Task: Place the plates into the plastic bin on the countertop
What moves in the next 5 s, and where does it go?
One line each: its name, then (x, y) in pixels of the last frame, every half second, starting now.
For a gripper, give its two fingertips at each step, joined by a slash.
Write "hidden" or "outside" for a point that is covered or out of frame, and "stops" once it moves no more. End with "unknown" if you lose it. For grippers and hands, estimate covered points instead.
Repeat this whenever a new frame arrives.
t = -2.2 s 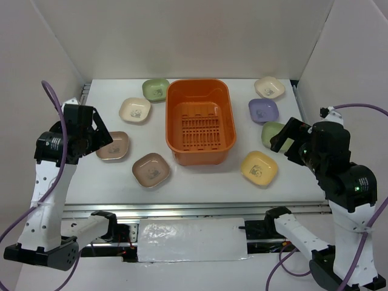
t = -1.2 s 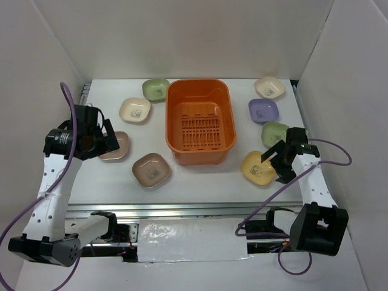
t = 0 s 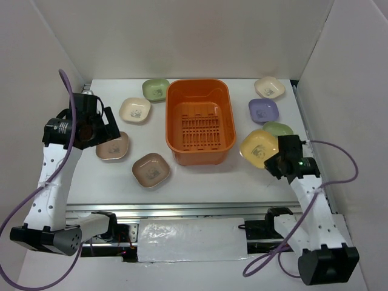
yellow plate: (259, 149) (236, 98) (194, 109) (194, 112) stops
brown plate: (151, 170) (151, 170) (151, 170) (150, 170) (150, 171) (145, 151) (155, 111) (197, 109) (195, 111) stops
robot's left gripper: (92, 143)/(117, 135) (91, 147)/(116, 138) (109, 175)/(131, 166) (118, 186)/(137, 175) (135, 184)/(139, 181) (130, 177)/(130, 177) (153, 108)/(153, 108) (185, 106)/(185, 106) (177, 104)/(187, 104) (177, 78)/(197, 80) (139, 100)/(162, 99)
robot's right gripper: (267, 166)/(267, 166) (251, 119)/(251, 119) (209, 116)/(209, 116) (195, 102)/(213, 109) (212, 73)/(231, 79) (233, 80)/(251, 88) (254, 91)/(270, 105) (253, 113)/(266, 128) (255, 112)/(268, 127) (274, 117)/(287, 135) (284, 142)/(291, 160)

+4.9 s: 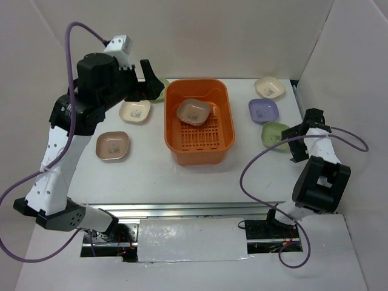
green plate: (277, 136) (277, 137) (279, 143) (237, 80) (208, 98) (195, 109) (193, 109) stops
brown plate: (113, 145) (113, 145) (113, 145) (113, 145) (113, 145) (113, 145) (113, 145) (113, 147) (108, 107) (156, 98) (193, 105)
robot's left gripper: (140, 86)/(164, 85) (135, 120)/(158, 119) (122, 117)/(147, 114) (105, 129)/(127, 118) (103, 149)/(122, 137) (101, 163)/(117, 148) (102, 168)/(114, 150) (111, 164)/(113, 157) (90, 134)/(90, 134) (170, 87)/(170, 87) (182, 104)/(187, 104)
robot's right gripper: (284, 140)/(292, 159) (284, 148)/(287, 157) (286, 159)/(286, 159) (249, 91)/(249, 91) (219, 106)/(219, 106) (203, 97)/(218, 100) (200, 76)/(219, 80) (200, 103)/(218, 105) (231, 88)/(248, 95) (259, 96)/(272, 110) (256, 108)/(269, 123)

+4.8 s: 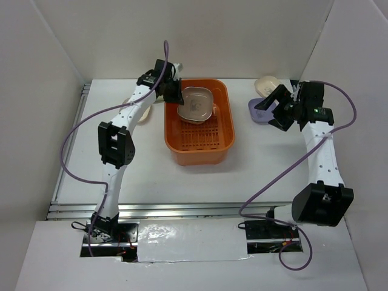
purple plate: (264, 110) (264, 110) (264, 110) (262, 110) (259, 115) (251, 67) (196, 92) (190, 95) (189, 105) stops
robot's left gripper: (183, 103)/(183, 103) (178, 95)/(196, 96) (149, 66)/(173, 68) (121, 113)/(145, 112) (114, 118)/(137, 115) (88, 127)/(109, 114) (100, 133)/(117, 119) (104, 136)/(120, 123) (109, 132)/(122, 118) (121, 129)/(129, 113) (125, 130)/(130, 121)
robot's right gripper: (256, 106)/(269, 121) (259, 108)/(271, 123) (268, 113)/(275, 130) (272, 106)/(276, 119) (270, 123)/(270, 123) (272, 87)/(272, 87) (206, 95)/(206, 95) (203, 93)/(207, 94) (202, 62)/(222, 67) (234, 109)/(249, 107) (234, 114)/(249, 115)

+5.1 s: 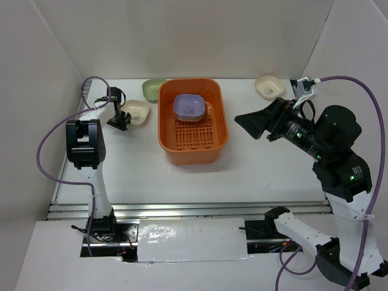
cream plate: (134, 112) (126, 110) (182, 71) (191, 97) (189, 104) stops
green plate: (156, 90) (156, 90) (156, 90) (156, 90) (156, 90) (156, 90) (156, 90) (155, 90) (153, 90) (178, 76) (193, 96)
robot's left gripper: (125, 130)/(128, 124) (107, 115)/(107, 115) (170, 62)/(170, 62) (177, 92)/(179, 92) (159, 80)/(179, 75) (117, 74)/(129, 61) (133, 101)/(142, 88) (144, 101)/(148, 95) (117, 96)/(117, 96) (159, 80)/(159, 80) (174, 105)/(178, 103)
robot's right gripper: (235, 114)/(249, 114) (235, 106)/(251, 109) (244, 97)/(260, 107) (245, 97)/(260, 106) (249, 94)/(264, 105) (246, 97)/(259, 108) (245, 105)/(258, 116) (248, 102)/(262, 112) (249, 101)/(262, 111) (252, 98)/(264, 111) (254, 102)/(265, 114)

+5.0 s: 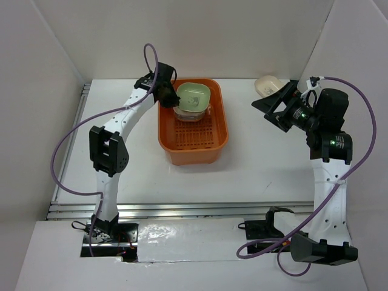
cream plate: (270, 88) (270, 88) (270, 88) (270, 88) (270, 88) (264, 70) (237, 37) (194, 80) (190, 102) stops
robot's left gripper: (174, 105)/(178, 103) (164, 89)/(184, 79) (107, 126)/(129, 116) (109, 147)/(129, 137) (109, 147)/(129, 136) (104, 143)/(124, 131) (105, 134)/(126, 124) (103, 146)/(125, 137) (103, 149)/(125, 140) (71, 118)/(96, 105) (66, 146)/(91, 131)
robot's right gripper: (254, 102)/(265, 114) (258, 103)/(269, 118) (270, 105)/(276, 122) (271, 91)/(273, 108) (273, 95)/(273, 99) (272, 95)/(272, 95) (234, 59)/(234, 59) (209, 88)/(209, 88) (195, 79)/(212, 88) (270, 61)/(294, 69) (276, 137)/(301, 144)

